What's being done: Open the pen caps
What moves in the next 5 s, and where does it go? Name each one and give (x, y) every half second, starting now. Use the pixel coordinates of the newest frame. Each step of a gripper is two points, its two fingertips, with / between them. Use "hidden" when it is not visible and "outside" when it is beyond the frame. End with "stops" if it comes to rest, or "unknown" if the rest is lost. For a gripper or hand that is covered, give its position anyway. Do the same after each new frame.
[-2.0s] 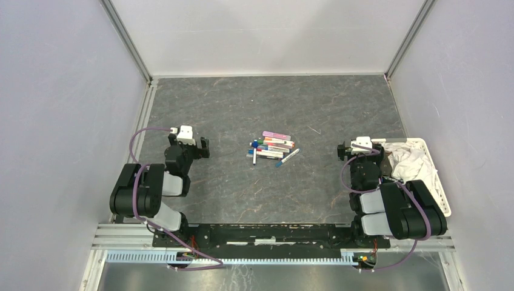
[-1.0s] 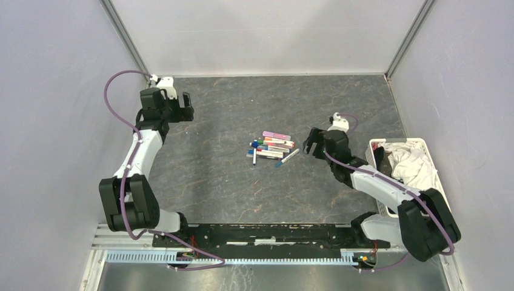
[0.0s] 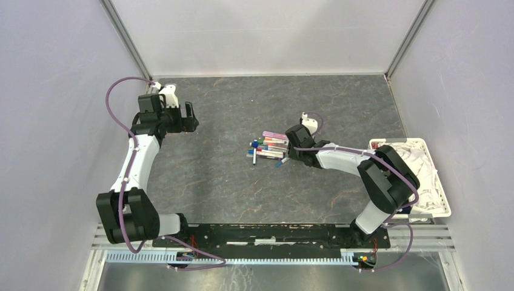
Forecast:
white pen with blue tip: (288, 157) (289, 159) (295, 162) (293, 157) (267, 132) (259, 127) (257, 126) (259, 128) hidden hidden hidden
light blue pen cap: (278, 164) (282, 167) (293, 173) (293, 167) (266, 148) (256, 143) (254, 142) (255, 144) hidden hidden hidden
robot's left gripper: (177, 122)/(197, 122) (178, 122)/(198, 122) (183, 119)/(202, 121) (195, 122)/(212, 126) (229, 136)/(242, 144) (248, 143)/(257, 149) (254, 144)/(258, 146) (252, 145)/(253, 146) (239, 155)/(240, 157) (235, 155)/(235, 157) (234, 154)/(234, 159)
robot's right gripper: (290, 151)/(299, 153) (292, 152)/(298, 154) (296, 156)/(298, 156) (299, 150)/(299, 150) (271, 129)/(271, 129) (261, 121)/(261, 121) (259, 121)/(259, 121) (252, 121)/(264, 125) (251, 137)/(259, 129) (239, 159)/(242, 154) (242, 159)/(242, 159)

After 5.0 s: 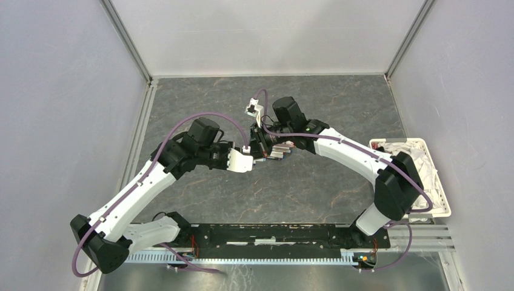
white pen with blue tip: hidden hidden hidden hidden (278, 168) (319, 148) (322, 149) (320, 155) stops
robot's left gripper: (234, 155)/(234, 158) (236, 155)/(234, 173) (237, 163)/(237, 164) (235, 162)/(235, 163) (215, 148)/(215, 149) (222, 161)/(222, 162) (223, 168)/(223, 168) (223, 162)/(226, 171) (226, 135)/(233, 155) (220, 118)/(230, 138) (219, 121)/(230, 141)
robot's right gripper: (242, 159)/(242, 159) (246, 167)/(246, 166) (246, 166)/(246, 164) (243, 170)/(243, 169) (269, 174)/(270, 173) (313, 149)/(315, 148) (319, 152)/(321, 151) (317, 152)/(324, 150) (297, 121)/(309, 117) (271, 129)/(283, 121) (273, 134)/(282, 127)

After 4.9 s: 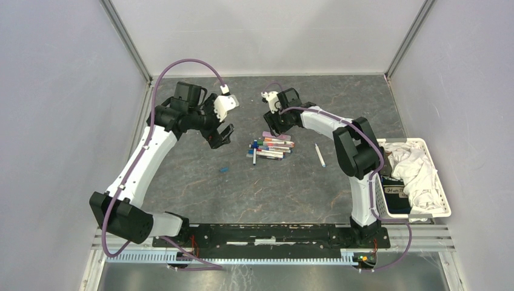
pink highlighter: (277, 135) (278, 134) (280, 133) (267, 135) (251, 156) (248, 162) (248, 162) (257, 165) (282, 162) (325, 145) (332, 149)
pink highlighter cap: (267, 133) (269, 131) (272, 126) (258, 127) (244, 151) (240, 156) hidden hidden hidden hidden hidden
robot's left gripper: (219, 120)/(230, 140) (219, 120)/(230, 140) (223, 126)/(232, 145) (230, 134)/(232, 156) (236, 143)/(228, 165) (238, 148)/(233, 157) (237, 152)/(236, 155) (238, 151)/(236, 153) (222, 141)/(221, 143) (224, 152)/(224, 155) (223, 158)/(223, 160)
robot's right gripper: (273, 134)/(282, 127) (278, 139)/(286, 133) (284, 136)/(286, 134) (273, 131)/(275, 130) (250, 159)/(251, 158) (246, 162)/(246, 161) (238, 166)/(241, 163) (241, 165)/(243, 163) (270, 173)/(272, 171) (321, 139)/(326, 139) (330, 150)/(335, 149)

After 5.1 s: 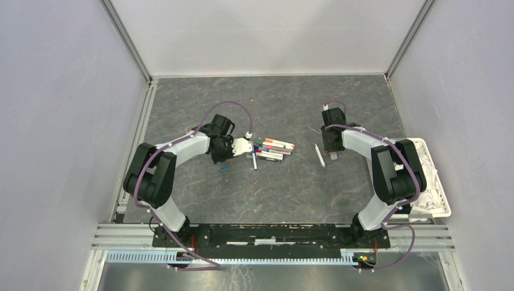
light blue pen cap: (224, 170) (222, 179) (202, 194) (187, 204) (177, 209) stops
white marker with peach ends: (279, 142) (279, 142) (279, 142) (279, 142) (282, 142) (281, 140) (280, 134) (261, 158) (254, 167) (252, 171) (253, 171)
peach marker cap: (268, 140) (268, 140) (268, 140) (268, 140) (270, 138) (273, 134) (272, 127) (250, 150) hidden hidden hidden
robot's left gripper: (223, 157)/(223, 160) (226, 138)/(230, 157) (219, 108)/(229, 130) (214, 128)/(224, 146) (215, 132)/(224, 149) (217, 132)/(226, 149) (224, 134)/(230, 152) (232, 136)/(232, 156) (240, 157)/(235, 174) (240, 158)/(237, 166) (238, 167)/(238, 168)
robot's right gripper: (330, 150)/(335, 149) (318, 140)/(331, 138) (277, 135)/(283, 131) (277, 143)/(282, 139) (281, 142)/(286, 138) (282, 142)/(286, 139) (284, 138)/(284, 138) (266, 151)/(266, 151) (254, 167)/(254, 167) (252, 170)/(252, 170) (246, 171)/(248, 168)

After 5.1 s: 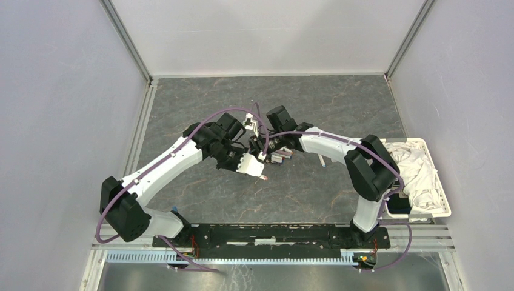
white marker with peach ends: (253, 171) (262, 175) (276, 174) (310, 148) (324, 147) (324, 152) stops
orange marker cap: hidden hidden (269, 141) (269, 141) (269, 141) (269, 141) (269, 141) (270, 141) (272, 140) (276, 138) (280, 135)
robot's left gripper: (238, 167)/(238, 168) (237, 162)/(236, 162) (215, 147)/(215, 148) (216, 165)/(217, 166) (218, 158)/(218, 166) (221, 138)/(225, 158) (209, 101)/(220, 124) (213, 119)/(222, 140) (215, 122)/(224, 144) (216, 124)/(224, 146) (223, 129)/(229, 151)
robot's right gripper: (245, 172)/(246, 170) (247, 169)/(247, 169) (272, 167)/(272, 167) (312, 146)/(312, 146) (324, 143)/(324, 143) (322, 146)/(327, 146) (292, 130)/(300, 126) (275, 140)/(279, 137) (277, 143)/(282, 139) (283, 146)/(288, 143) (291, 145)/(291, 145)

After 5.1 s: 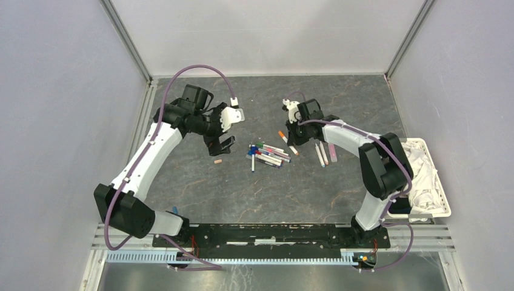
white marker with orange ends: (288, 143) (263, 160) (258, 165) (254, 167) (253, 168) (261, 170) (288, 159) (313, 148) (327, 147) stops
orange marker cap: (281, 134) (253, 150) hidden hidden hidden hidden hidden hidden hidden (221, 174) (221, 174)
robot's left gripper: (226, 129)/(230, 151) (243, 138)/(239, 162) (245, 150)/(239, 168) (240, 161)/(239, 165) (239, 164)/(238, 166) (234, 154)/(234, 156) (217, 150)/(217, 151) (221, 173)/(221, 174) (224, 162)/(224, 176) (227, 119)/(232, 141) (216, 112)/(226, 133)
robot's right gripper: (289, 143)/(289, 143) (264, 160)/(264, 160) (254, 165)/(254, 165) (253, 166)/(253, 166) (248, 168)/(248, 167) (250, 160)/(250, 160) (275, 161)/(275, 161) (315, 146)/(315, 146) (328, 141)/(328, 141) (324, 143)/(330, 142) (294, 134)/(303, 131)

